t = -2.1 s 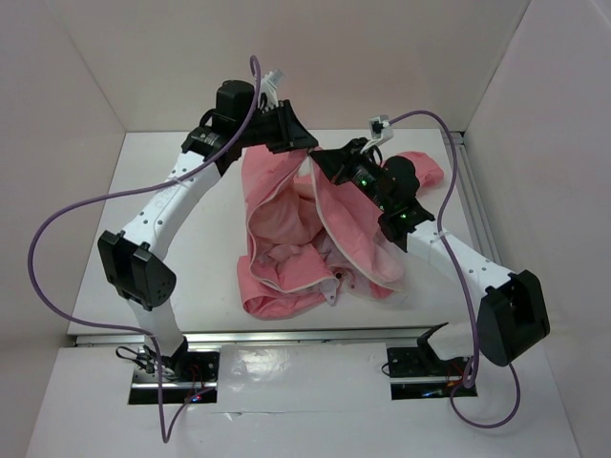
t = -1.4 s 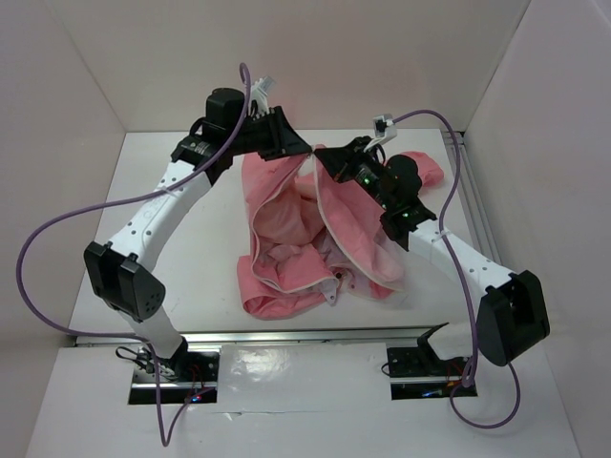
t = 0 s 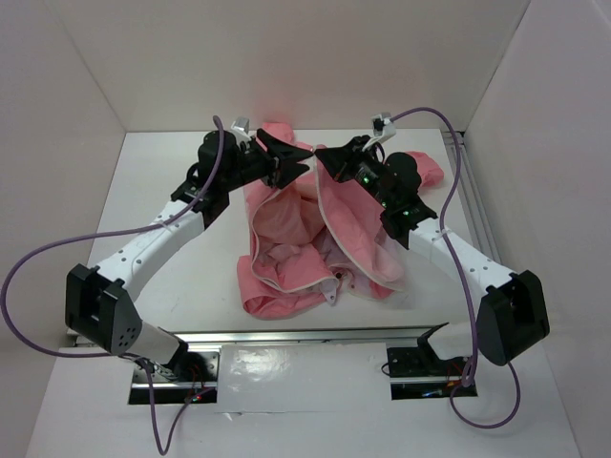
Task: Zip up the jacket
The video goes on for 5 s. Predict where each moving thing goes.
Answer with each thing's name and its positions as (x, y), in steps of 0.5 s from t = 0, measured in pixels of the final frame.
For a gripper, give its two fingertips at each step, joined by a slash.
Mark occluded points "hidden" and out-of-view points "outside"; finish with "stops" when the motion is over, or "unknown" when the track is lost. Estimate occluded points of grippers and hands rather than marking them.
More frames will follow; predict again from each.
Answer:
robot's left gripper: (309, 166)/(312, 153) (311, 163)/(314, 151) (310, 158)/(312, 148) (310, 156)/(311, 149) (308, 155)/(308, 149) (310, 151)/(310, 151) (310, 152)/(310, 152) (311, 148)/(311, 148) stops
robot's right gripper: (318, 150)/(319, 149) (318, 148)/(319, 147) (318, 148)/(319, 148) (318, 148)/(319, 148) (318, 148)/(319, 148) (319, 148)/(320, 148) (322, 144)/(323, 144) (322, 139)/(323, 139) (324, 138)/(325, 138) stops

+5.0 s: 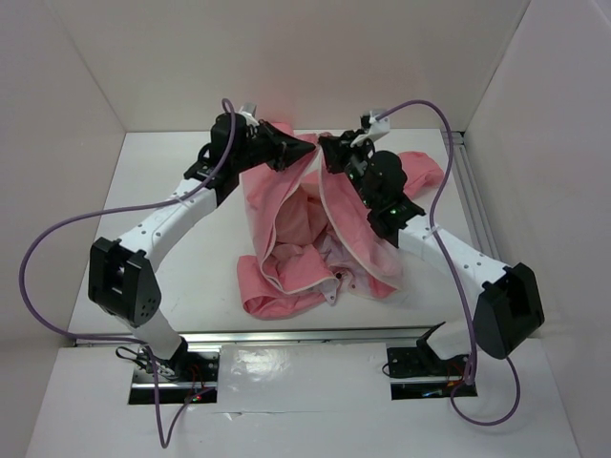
pink jacket: (317, 225) (320, 226) (315, 212) (315, 217) (317, 224) (318, 226) (318, 227) (318, 226) (319, 223) stops
robot's left gripper: (313, 147)/(313, 147) (326, 147)/(326, 147) (303, 91)/(303, 91) (315, 113)/(315, 113) (332, 156)/(332, 156) (329, 167)/(329, 167) (327, 172)/(327, 172) (330, 170)/(330, 170) (332, 186)/(332, 186) (313, 165)/(316, 162) (323, 149)/(326, 149)
robot's right gripper: (323, 136)/(325, 135) (337, 144)/(338, 144) (314, 86)/(315, 86) (323, 99)/(324, 99) (342, 146)/(343, 146) (343, 156)/(344, 156) (338, 154)/(339, 154) (340, 152)/(341, 152) (345, 131)/(346, 131) (341, 133)/(342, 133) (340, 134)/(342, 134)

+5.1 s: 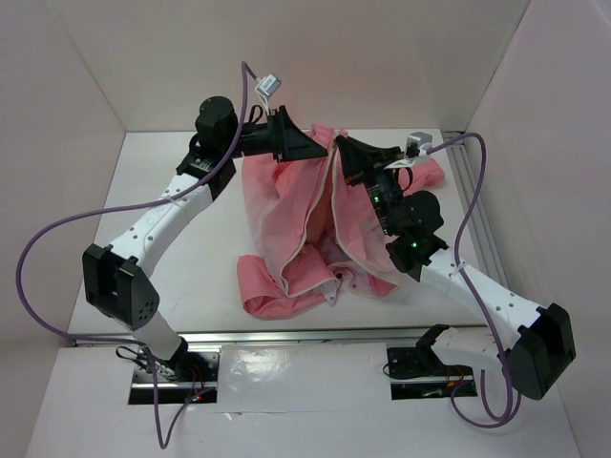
pink jacket: (318, 220) (318, 220) (318, 220) (318, 220) (318, 220) (318, 220) (319, 220) (319, 221) (319, 222) (319, 216) (319, 204)
robot's left gripper: (324, 151)/(327, 150) (331, 149)/(332, 147) (333, 149)/(333, 148) (335, 150)/(335, 149) (338, 150)/(336, 149) (337, 152)/(335, 151) (336, 150)/(336, 150) (337, 151)/(337, 151) (335, 155)/(335, 155) (336, 158)/(336, 158) (335, 183)/(335, 183)

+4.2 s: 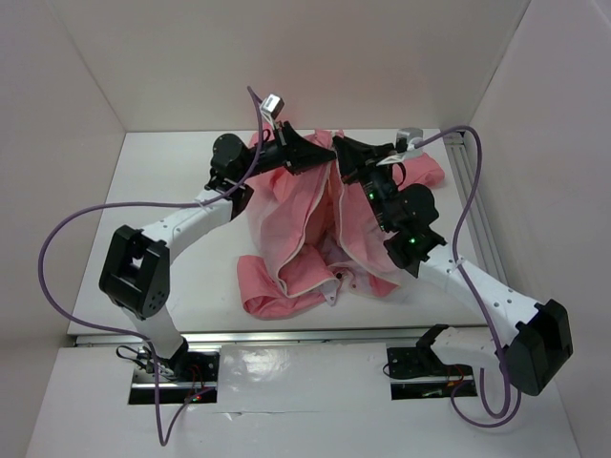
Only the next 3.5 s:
pink jacket: (319, 222) (319, 211) (320, 199) (322, 178) (341, 162) (349, 175) (334, 203) (324, 219)
robot's left gripper: (336, 156)/(336, 156) (337, 160)/(337, 160) (332, 202)/(332, 202) (329, 250)/(329, 250) (315, 292)/(315, 292) (310, 276)/(310, 276) (263, 195)/(289, 189) (247, 191)/(276, 188)
robot's right gripper: (337, 134)/(339, 134) (336, 130)/(337, 130) (336, 106)/(337, 106) (351, 9)/(353, 9) outside outside (372, 119)/(403, 126) (394, 167)/(425, 179)

